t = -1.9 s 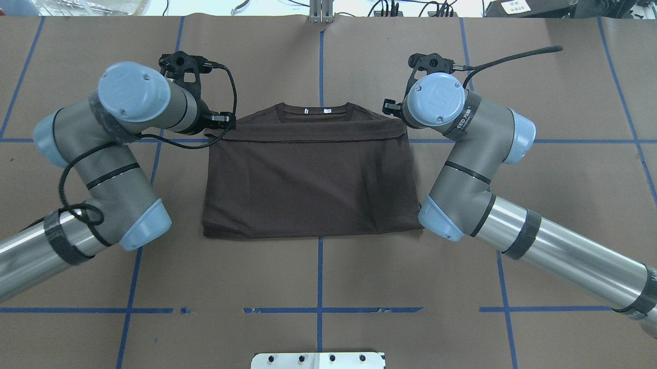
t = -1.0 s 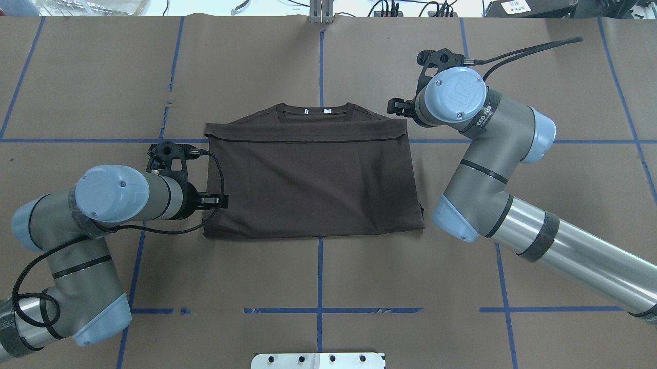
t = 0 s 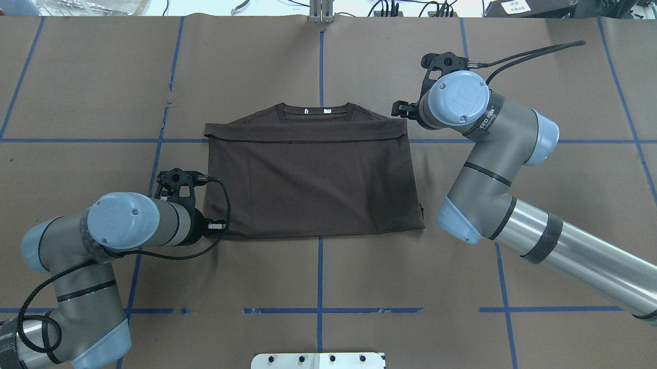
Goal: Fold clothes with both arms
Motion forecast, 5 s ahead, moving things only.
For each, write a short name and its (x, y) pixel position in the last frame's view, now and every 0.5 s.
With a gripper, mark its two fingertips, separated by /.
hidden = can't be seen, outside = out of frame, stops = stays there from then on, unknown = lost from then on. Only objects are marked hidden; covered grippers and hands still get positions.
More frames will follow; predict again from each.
dark brown T-shirt: (313, 174) (310, 172) (276, 165) (255, 144) (253, 132) stops
robot's left gripper: (206, 227)/(223, 228) (209, 221)/(209, 221) (162, 152)/(163, 152) (167, 77)/(168, 77) (173, 52)/(180, 53) (126, 41)/(160, 53) (120, 47)/(155, 60) stops
robot's right gripper: (405, 114)/(442, 120) (405, 115)/(442, 120) (405, 116)/(442, 121) (403, 114)/(440, 120) (397, 116)/(434, 122) (351, 118)/(386, 127) (321, 120)/(345, 128) (319, 132)/(341, 139) (320, 140)/(340, 146) (320, 144)/(338, 149) (326, 148)/(329, 149)

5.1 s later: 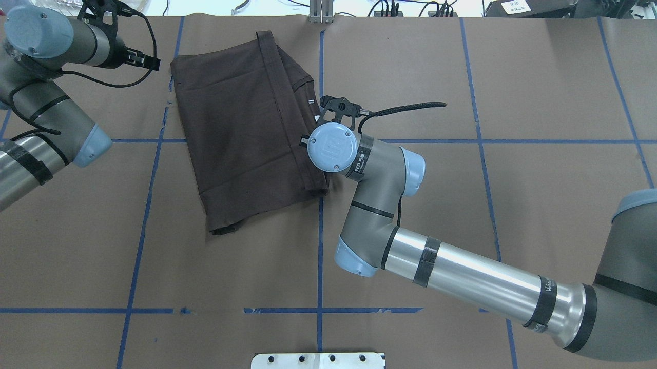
dark brown T-shirt: (253, 131) (273, 145) (293, 159) (314, 178) (333, 195) stops
robot's left gripper: (122, 52)/(157, 64) (130, 58)/(164, 68) (149, 68)/(183, 77) (152, 70)/(186, 78) (160, 74)/(194, 82) (171, 87)/(205, 94) (169, 117)/(202, 124) (161, 130)/(194, 137) stops
robot's right gripper: (326, 148)/(329, 149) (334, 151)/(334, 151) (363, 189)/(364, 189) (393, 224)/(394, 224) (402, 238)/(418, 239) (378, 239)/(417, 236) (351, 226)/(393, 223) (359, 250)/(399, 237) (370, 281)/(396, 263) (373, 287)/(392, 272) (381, 280)/(383, 279)

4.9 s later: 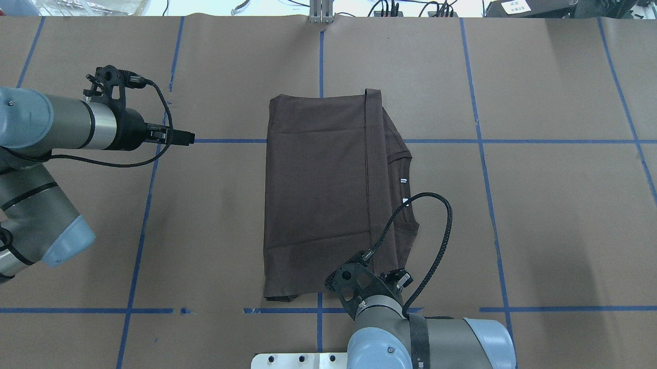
dark brown T-shirt: (335, 196) (335, 196) (335, 196) (340, 204) (343, 208) stops
robot's right gripper: (379, 281)/(385, 277) (380, 279)/(381, 278) (402, 279)/(403, 279) (419, 298)/(420, 298) (402, 292)/(427, 285) (391, 287)/(429, 272) (401, 294)/(417, 286) (411, 289)/(411, 289) (424, 284)/(424, 284) (428, 291)/(428, 291) (430, 292)/(431, 292)

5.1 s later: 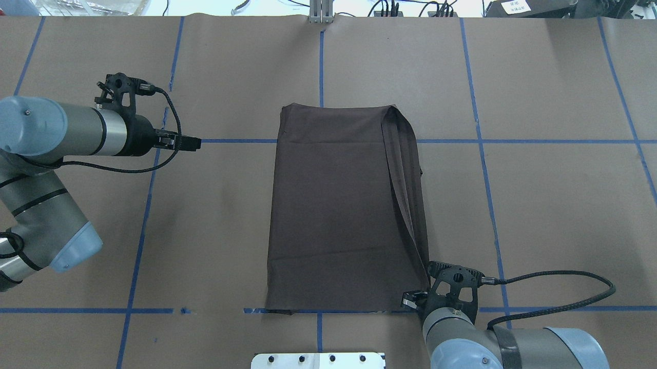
robot's left gripper: (167, 136)/(200, 143) (168, 136)/(201, 144) (169, 139)/(202, 146) (170, 140)/(203, 147) (170, 140)/(203, 148) (170, 140)/(203, 147) (176, 144)/(209, 149) (210, 185)/(244, 182) (238, 260)/(267, 249) (256, 297)/(278, 287) (263, 311)/(284, 302)
robot's right gripper: (428, 291)/(433, 292) (402, 271)/(436, 275) (400, 254)/(442, 252) (408, 262)/(449, 258) (420, 261)/(461, 255) (445, 251)/(485, 243) (437, 236)/(479, 229) (405, 225)/(446, 230) (399, 216)/(436, 232) stops

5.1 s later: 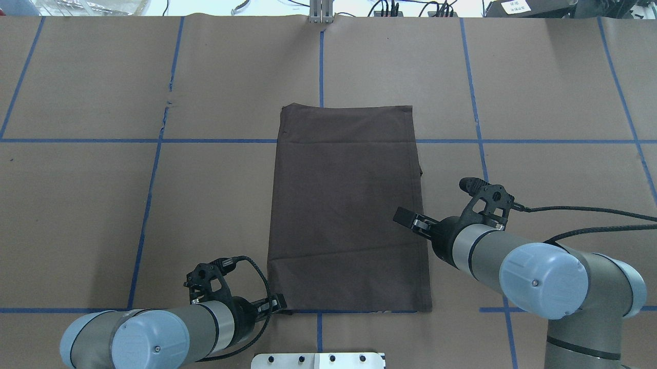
robot's left gripper: (263, 311)/(284, 302) (270, 311)/(290, 302) (269, 306)/(288, 297) (268, 305)/(287, 297) (272, 304)/(284, 299) (279, 302)/(280, 301) stops
robot's right gripper: (400, 215)/(436, 231) (400, 215)/(436, 231) (399, 214)/(435, 231) (399, 214)/(435, 231) (399, 214)/(435, 231) (398, 217)/(433, 236) (399, 251)/(431, 275) (395, 288)/(426, 313) (387, 292)/(414, 315) (388, 287)/(414, 309) (383, 284)/(409, 306)

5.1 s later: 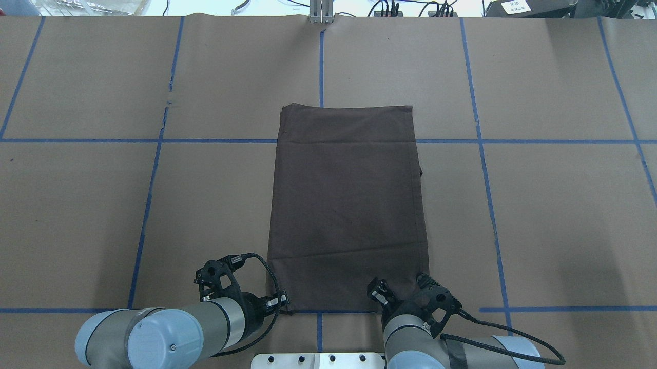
dark brown T-shirt: (348, 209) (348, 209) (348, 209) (347, 212) (346, 218) (342, 262) (337, 278) (338, 253) (339, 239) stops
robot's left gripper: (281, 301)/(281, 300) (281, 301)/(281, 300) (281, 301)/(282, 300) (281, 300)/(282, 300) (279, 298)/(279, 297) (261, 317)/(262, 317) (248, 325)/(249, 325) (267, 254)/(268, 254) (277, 212)/(277, 212) (279, 197)/(280, 197) (284, 185)/(285, 185)
robot's right gripper: (383, 284)/(409, 306) (379, 282)/(404, 304) (385, 286)/(393, 293) (387, 287)/(389, 289) (377, 294)/(379, 296) (368, 340)/(370, 342) (378, 339)/(380, 340) (389, 286)/(391, 288) (379, 249)/(381, 250) (378, 231)/(380, 232) (387, 222)/(389, 223)

